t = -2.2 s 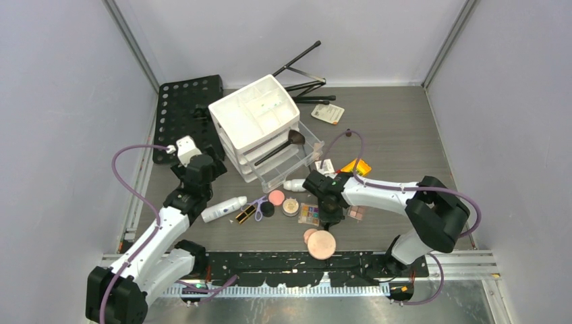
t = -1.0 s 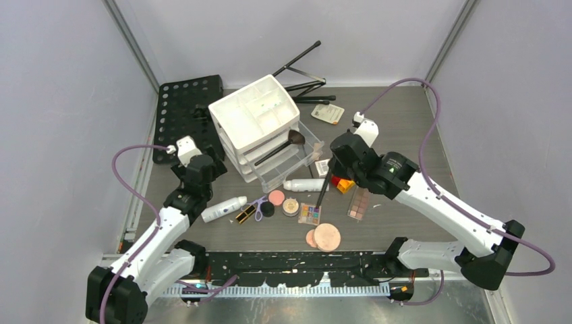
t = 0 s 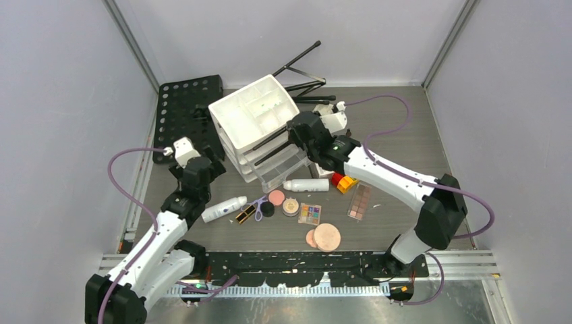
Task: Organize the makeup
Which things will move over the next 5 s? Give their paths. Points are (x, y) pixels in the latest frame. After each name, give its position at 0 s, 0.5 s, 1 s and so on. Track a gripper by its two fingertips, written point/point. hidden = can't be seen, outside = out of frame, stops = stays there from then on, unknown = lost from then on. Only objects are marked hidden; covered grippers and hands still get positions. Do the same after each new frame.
robot's right gripper: (290, 124)/(292, 127) (286, 127)/(288, 130) (283, 130)/(288, 136) (297, 122)/(304, 127) (356, 125)/(361, 130) (332, 129)/(336, 133) (315, 133)/(316, 135) (311, 148)/(313, 149) (328, 152)/(330, 153) (309, 142)/(311, 143) (298, 153)/(300, 154)

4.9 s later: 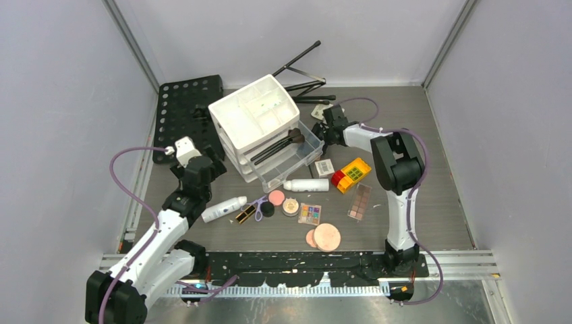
thin black makeup brush: (309, 164) (315, 163) (329, 158) (329, 158) (329, 157) (331, 154) (333, 151) (332, 150) (332, 150) hidden hidden
beige concealer stick: (315, 156) (317, 158) (331, 160) stops
small white box: (324, 167) (324, 167) (324, 167) (324, 167) (326, 167) (336, 166) (345, 164) (351, 160) stops
yellow and red toy block: (351, 175) (351, 175) (351, 175) (351, 175) (352, 175) (360, 176) (367, 176) (373, 172) stops
robot's right gripper: (298, 152)/(300, 153) (315, 151)/(317, 152) (339, 155)/(342, 156) (339, 151)/(343, 152) (314, 165)/(317, 167) (312, 170)/(314, 171) (347, 174)/(350, 176) (325, 142)/(328, 144) (310, 146)/(314, 149) (311, 149)/(317, 154) (316, 151)/(322, 156)

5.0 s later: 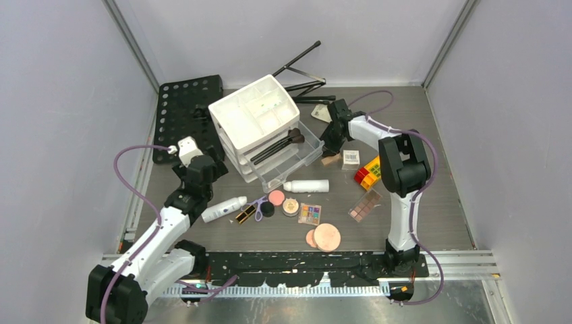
thin black makeup brush: hidden (330, 153) (324, 160) (328, 154) (340, 145) (339, 141) (299, 149) (277, 153) stops
robot's right gripper: (317, 151)/(323, 155) (325, 151)/(332, 154) (327, 152)/(329, 153) (337, 145)/(338, 145) (350, 130)/(351, 131) (366, 114)/(367, 115) (310, 133)/(311, 133) (290, 137)/(291, 139) (291, 132)/(297, 138) (340, 149)/(350, 154) (324, 199)/(343, 204)

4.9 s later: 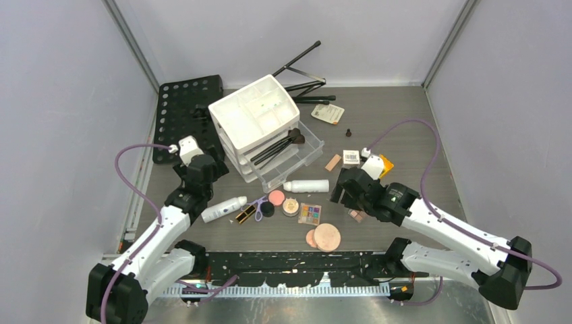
robot's right gripper: (333, 194)/(352, 199) (303, 203)/(319, 205) (305, 204)/(321, 207) (314, 207)/(331, 210) (311, 216)/(330, 216) (307, 232)/(319, 230) (313, 233)/(321, 231) (313, 234)/(319, 233) (316, 229)/(316, 229) (324, 212)/(324, 212) (320, 152)/(320, 152)

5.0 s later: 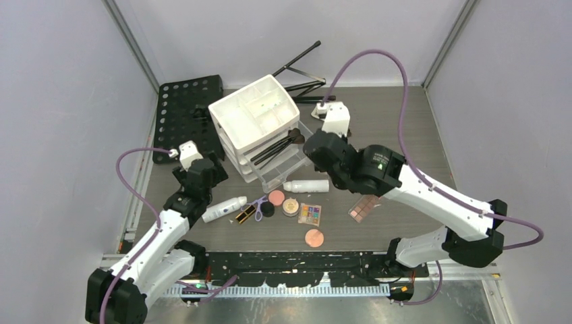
large round peach powder puff: hidden hidden (282, 149) (276, 161) (274, 164) stops
robot's right gripper: (320, 151)/(320, 151) (283, 128)/(283, 128) (275, 142)/(275, 142) (265, 158)/(269, 156) (283, 153)/(291, 149) (337, 173)/(347, 171) (308, 225)/(315, 224) (310, 236)/(317, 236) (313, 239)/(318, 239) (316, 239)/(316, 239) (315, 231)/(322, 230)

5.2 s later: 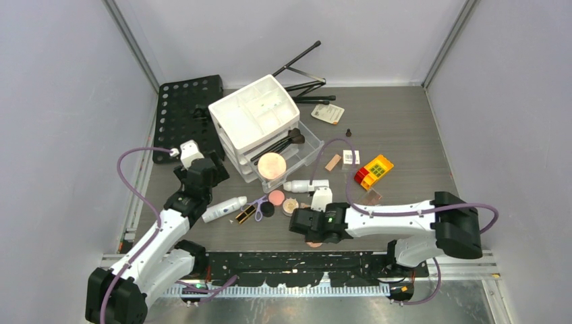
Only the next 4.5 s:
small round pink powder puff: (315, 238) (315, 238) hidden hidden hidden hidden (296, 145) stops
robot's right gripper: (311, 235)/(321, 234) (310, 239)/(316, 238) (317, 234)/(317, 233) (325, 160)/(325, 160) (294, 135)/(295, 135) (294, 130)/(308, 128) (353, 137)/(369, 140) (361, 161)/(376, 165) (356, 168)/(371, 171) (356, 168)/(371, 171)

